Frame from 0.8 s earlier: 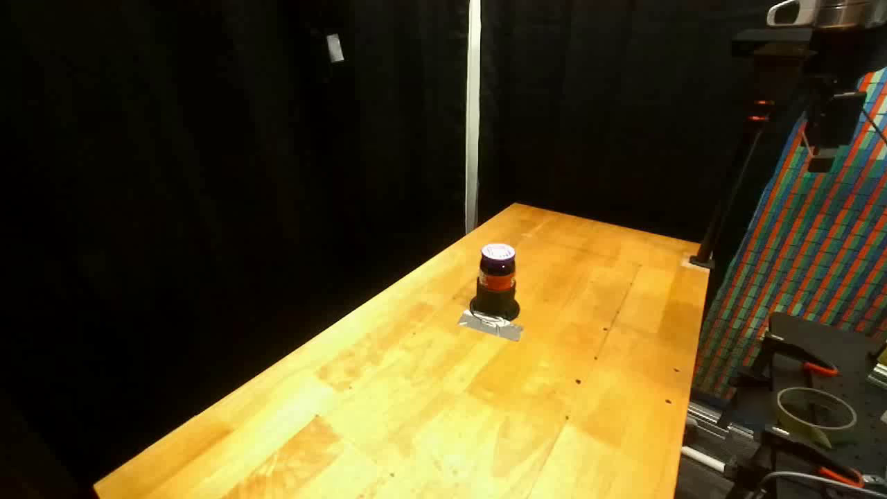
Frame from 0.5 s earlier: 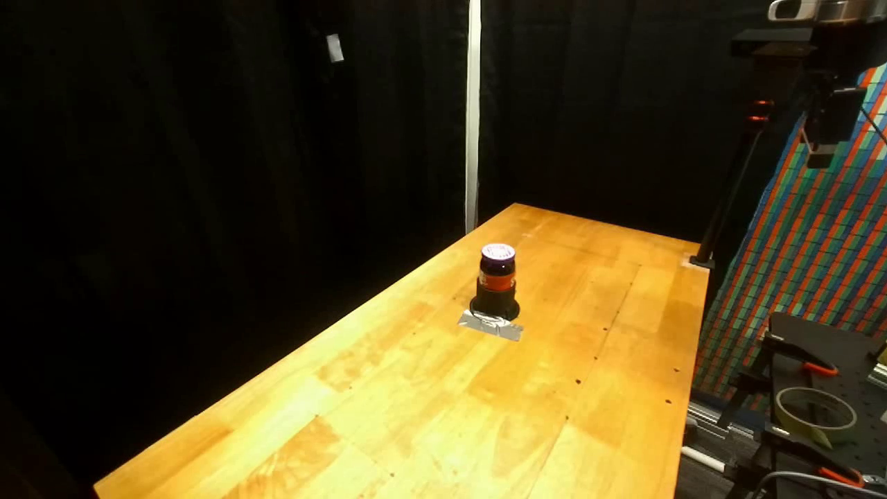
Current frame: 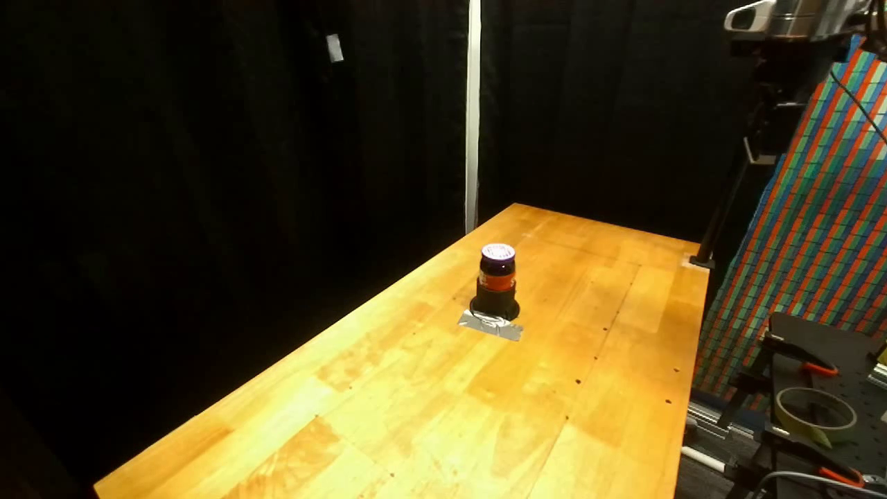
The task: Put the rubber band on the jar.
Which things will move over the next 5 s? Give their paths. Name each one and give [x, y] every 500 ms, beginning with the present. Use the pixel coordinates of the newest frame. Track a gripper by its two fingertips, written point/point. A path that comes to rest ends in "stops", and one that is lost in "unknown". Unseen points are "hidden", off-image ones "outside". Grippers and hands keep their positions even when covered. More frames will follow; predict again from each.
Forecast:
thin pale rubber band: [757, 157] [635, 174] [541, 196] [493, 222] [484, 235] [482, 244] [481, 252] [481, 253] [478, 252] [477, 250] [488, 254]
gripper: [750, 150]/[756, 174] [637, 176]/[634, 192] [549, 199]/[537, 212] [500, 225]/[484, 238] [490, 236]/[475, 251] [487, 240]/[473, 256] [492, 251]/[479, 268] [493, 252]/[480, 269] [486, 246]/[473, 263] [488, 245]/[475, 264] [500, 251]/[488, 271]

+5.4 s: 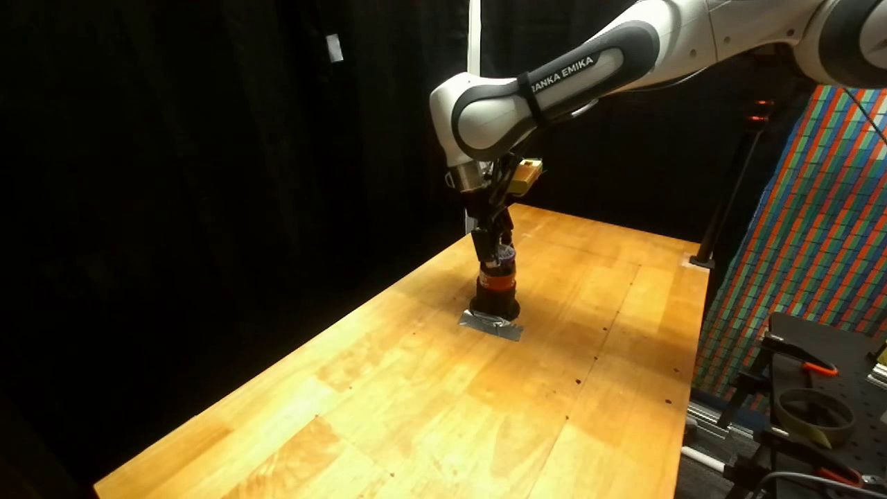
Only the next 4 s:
thin pale rubber band: [499, 256] [505, 260] [508, 267] [513, 269] [518, 268] [520, 268] [507, 266] [498, 264] [498, 263]
gripper: [510, 254]/[499, 274] [526, 252]/[516, 273] [530, 270]/[525, 283] [537, 283]/[535, 288] [549, 269]/[547, 274] [554, 268]/[552, 273] [533, 249]/[532, 255] [535, 255]/[534, 261] [563, 264]/[561, 270]

